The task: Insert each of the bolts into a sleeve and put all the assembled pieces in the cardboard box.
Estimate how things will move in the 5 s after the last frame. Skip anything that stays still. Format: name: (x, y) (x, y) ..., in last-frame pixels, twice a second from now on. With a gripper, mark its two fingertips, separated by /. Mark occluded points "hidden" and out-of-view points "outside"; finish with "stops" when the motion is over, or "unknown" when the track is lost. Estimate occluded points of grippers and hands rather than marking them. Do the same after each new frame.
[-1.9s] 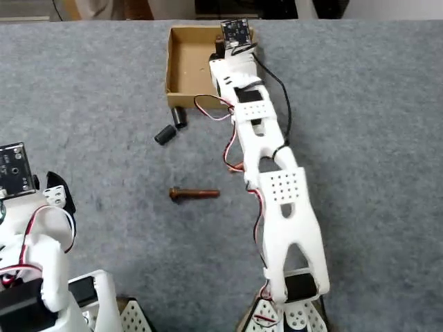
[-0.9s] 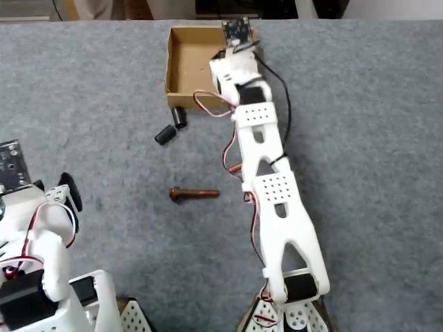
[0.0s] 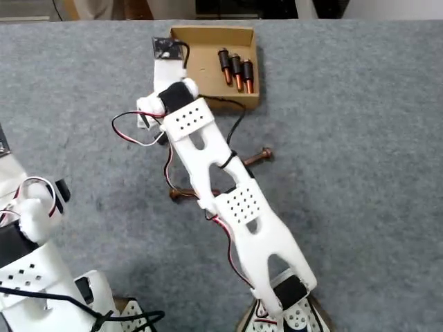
left gripper: (39, 188)/(62, 181) (43, 193)/(66, 186) (44, 195)/(67, 189) (45, 195)/(67, 189) (45, 196)/(68, 190) (47, 198)/(70, 193) (83, 206)/(107, 203) (134, 204)/(164, 206) (208, 172)/(228, 186) (240, 153)/(254, 170) (250, 152)/(261, 170)
right gripper: (161, 142)/(165, 119) (162, 143)/(165, 122) (164, 144)/(165, 124) (165, 144)/(165, 126) (166, 145)/(165, 130) (167, 145)/(165, 131) (194, 149)/(195, 136) (331, 173)/(335, 160) (406, 210)/(415, 200) (410, 219)/(418, 209) (410, 219)/(418, 209)

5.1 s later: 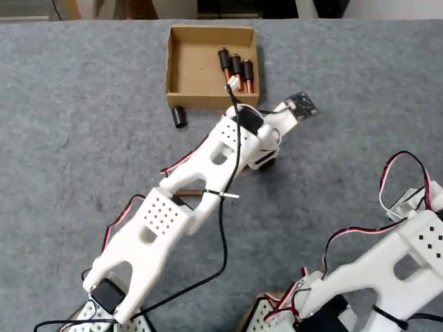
black sleeve: hidden hidden hidden hidden hidden (170, 140) (179, 140) (197, 135) (204, 142) (200, 155) (201, 156)
copper bolt: hidden hidden hidden (210, 105) (172, 109) (133, 113) (145, 113) (184, 107) (188, 98) (197, 102) (202, 106)
left gripper: (252, 151)/(263, 170) (250, 155)/(258, 169) (243, 147)/(249, 156) (210, 93)/(220, 99) (169, 100)/(181, 103) (127, 108)/(142, 108) (139, 110)/(153, 110) (180, 105)/(192, 107) (184, 95)/(198, 99) (192, 100)/(206, 103) (197, 105)/(211, 107)
right gripper: (410, 219)/(418, 209) (410, 219)/(418, 209) (400, 213)/(407, 204) (348, 188)/(354, 177) (271, 170)/(281, 160) (193, 152)/(207, 142) (170, 144)/(186, 134) (188, 139)/(203, 128) (194, 148)/(211, 137) (191, 160)/(207, 151) (191, 161)/(208, 152)

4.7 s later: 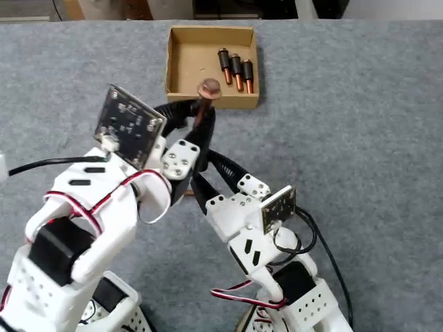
copper bolt: (204, 107) (202, 106) (190, 99) (181, 100) (184, 107) (197, 119) (197, 122) (196, 122) (197, 134) (196, 146) (194, 155)
left gripper: (198, 104)/(213, 107) (196, 105)/(210, 106) (185, 100)/(198, 99) (175, 99)/(189, 98) (179, 104)/(192, 104) (191, 114)/(204, 114) (192, 117)/(205, 117) (191, 117)/(204, 118) (191, 127)/(206, 127) (189, 135)/(206, 136) (186, 145)/(211, 146)

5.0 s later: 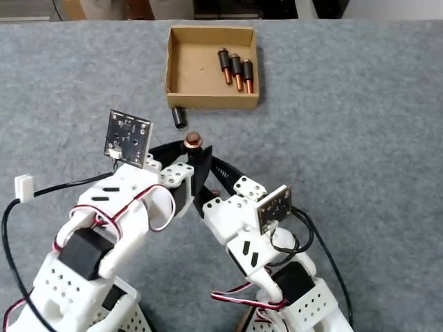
black sleeve: (194, 154) (200, 157) (225, 143) (232, 100) (225, 62) (216, 50) (192, 62) (179, 66) hidden hidden hidden
copper bolt: (194, 155) (201, 157) (225, 142) (232, 99) (225, 63) (216, 53) (193, 66) (179, 71) hidden hidden hidden
left gripper: (186, 145)/(211, 146) (173, 131)/(191, 133) (119, 133)/(134, 131) (81, 146)/(97, 141) (82, 171)/(99, 166) (87, 187)/(107, 182) (90, 180)/(111, 174) (79, 178)/(108, 170) (70, 178)/(98, 167) (67, 183)/(97, 170) (69, 185)/(98, 173)
right gripper: (187, 165)/(204, 156) (192, 161)/(208, 153) (215, 142)/(233, 137) (222, 99)/(240, 95) (216, 63)/(231, 59) (213, 45)/(229, 44) (213, 42)/(232, 44) (209, 55)/(228, 54) (187, 102)/(203, 94) (175, 123)/(191, 112) (173, 124)/(190, 113)

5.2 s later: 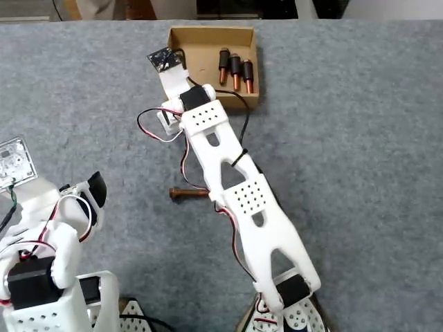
copper bolt: (195, 194) (195, 194) (195, 194) (195, 194) (193, 186) (191, 178) (189, 170) (187, 164) (186, 163) (177, 172) (148, 158)
left gripper: (69, 185)/(98, 172) (66, 183)/(94, 167) (65, 149)/(94, 144) (145, 177)/(178, 165) (154, 182)/(185, 171) (163, 186)/(192, 177) (168, 187)/(196, 177) (162, 172)/(188, 157) (166, 174)/(183, 156) (165, 173)/(175, 163) (142, 154)/(152, 150)
right gripper: (174, 124)/(190, 113) (176, 131)/(187, 124) (224, 104)/(232, 96) (293, 115)/(300, 104) (296, 113)/(303, 103) (299, 111)/(306, 101) (301, 110)/(309, 100) (301, 109)/(309, 100) (301, 109)/(309, 100) (301, 109)/(309, 100) (297, 111)/(305, 101)

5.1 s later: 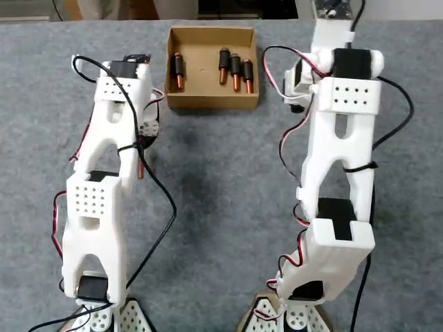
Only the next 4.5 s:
black sleeve: hidden hidden hidden (175, 140) (166, 145) (166, 154) (170, 150) stops
copper bolt: (141, 154) (120, 111) (112, 93) (128, 93) (155, 97) (156, 101) (160, 113) (161, 117) stops
left gripper: (136, 149)/(146, 146) (116, 101)/(130, 101) (104, 85)/(121, 84) (117, 77)/(133, 77) (144, 80)/(160, 82) (146, 84)/(162, 87) (150, 97)/(166, 100) (151, 102)/(167, 103) stops
right gripper: (296, 111)/(304, 102) (274, 116)/(286, 109) (216, 127)/(231, 120) (168, 145)/(183, 136) (158, 149)/(172, 138) (157, 159)/(172, 148) (161, 156)/(176, 144) stops

